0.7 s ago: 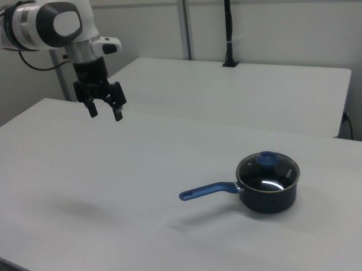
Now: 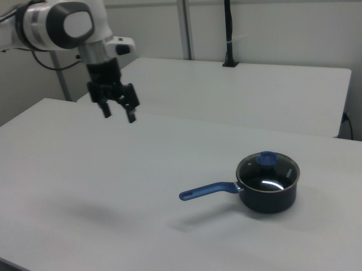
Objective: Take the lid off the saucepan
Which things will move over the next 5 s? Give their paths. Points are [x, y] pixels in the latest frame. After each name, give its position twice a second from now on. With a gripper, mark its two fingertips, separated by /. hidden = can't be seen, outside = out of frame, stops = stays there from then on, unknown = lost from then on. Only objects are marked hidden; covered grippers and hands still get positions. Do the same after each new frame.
glass lid with blue knob: [268, 171] [268, 171] [268, 171] [268, 171] [268, 171] [269, 171] [248, 169] [202, 163] [160, 160] [138, 170] [116, 180]
black robot gripper: [107, 116]/[132, 121] [188, 134]/[216, 142] [230, 146]/[259, 155] [247, 154]/[276, 164] [253, 157]/[277, 166] [256, 159]/[276, 166] [239, 157]/[255, 163] [195, 152]/[209, 156] [154, 149]/[168, 152] [130, 159]/[145, 162] [105, 168]/[122, 171]

